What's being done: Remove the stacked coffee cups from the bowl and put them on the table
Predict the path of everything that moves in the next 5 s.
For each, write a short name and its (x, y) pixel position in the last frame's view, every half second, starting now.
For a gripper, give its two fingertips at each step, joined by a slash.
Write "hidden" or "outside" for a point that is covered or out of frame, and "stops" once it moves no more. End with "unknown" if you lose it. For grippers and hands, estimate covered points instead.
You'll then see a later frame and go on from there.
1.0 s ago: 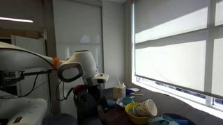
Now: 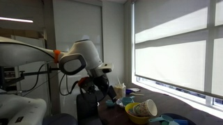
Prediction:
stacked patterned paper cups: (146, 109) (146, 109) (146, 109) (146, 109) (146, 109) (146, 109) (146, 109) (145, 109) (142, 106) (144, 98) (153, 84)
gripper: (115, 102)/(107, 96) (125, 94)/(114, 88) (133, 96)/(123, 89) (138, 100)/(124, 92) (150, 101)/(136, 92) (158, 99)/(145, 90) (153, 107)/(141, 97) (146, 106)/(139, 100) (142, 98)/(141, 97) (142, 95)/(141, 95) (148, 73)/(148, 73)

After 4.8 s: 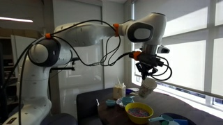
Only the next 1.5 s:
stacked patterned paper cups: (147, 88) (160, 81) (161, 95) (158, 103)
gripper: (144, 81)/(144, 81) (154, 73)/(154, 73) (155, 87)/(155, 87) (152, 94)/(152, 94)

